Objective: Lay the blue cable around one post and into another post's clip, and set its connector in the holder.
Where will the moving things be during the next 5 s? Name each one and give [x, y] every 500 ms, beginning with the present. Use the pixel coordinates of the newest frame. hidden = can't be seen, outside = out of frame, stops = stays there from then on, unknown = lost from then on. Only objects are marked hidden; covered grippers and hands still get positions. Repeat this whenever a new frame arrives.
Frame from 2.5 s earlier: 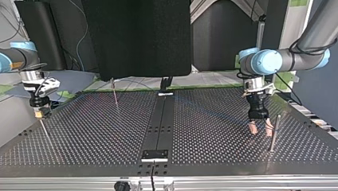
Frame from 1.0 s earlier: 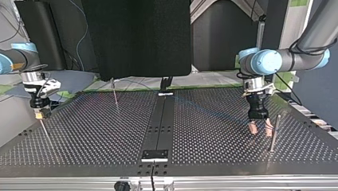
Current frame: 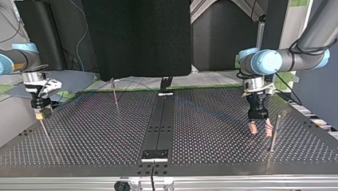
robot's left gripper: [260, 127] [260, 126] [259, 123] [260, 119] [265, 117] [265, 110] [264, 101] [272, 97] [286, 105] [300, 115] [282, 115]

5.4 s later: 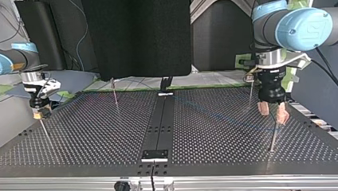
robot's left gripper: [272, 109] [272, 107] [269, 102] [267, 97] [271, 98] [273, 98] [272, 97] [271, 94] stops

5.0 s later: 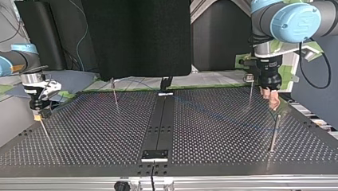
robot's left gripper: [270, 94] [270, 94] [266, 89] [251, 80] [224, 67] [212, 59] [203, 55] [194, 50] [181, 43] [179, 49] [186, 59]

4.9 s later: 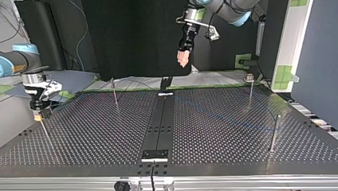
robot's left gripper: [183, 57] [190, 62] [190, 61] [191, 59] [192, 58] stops

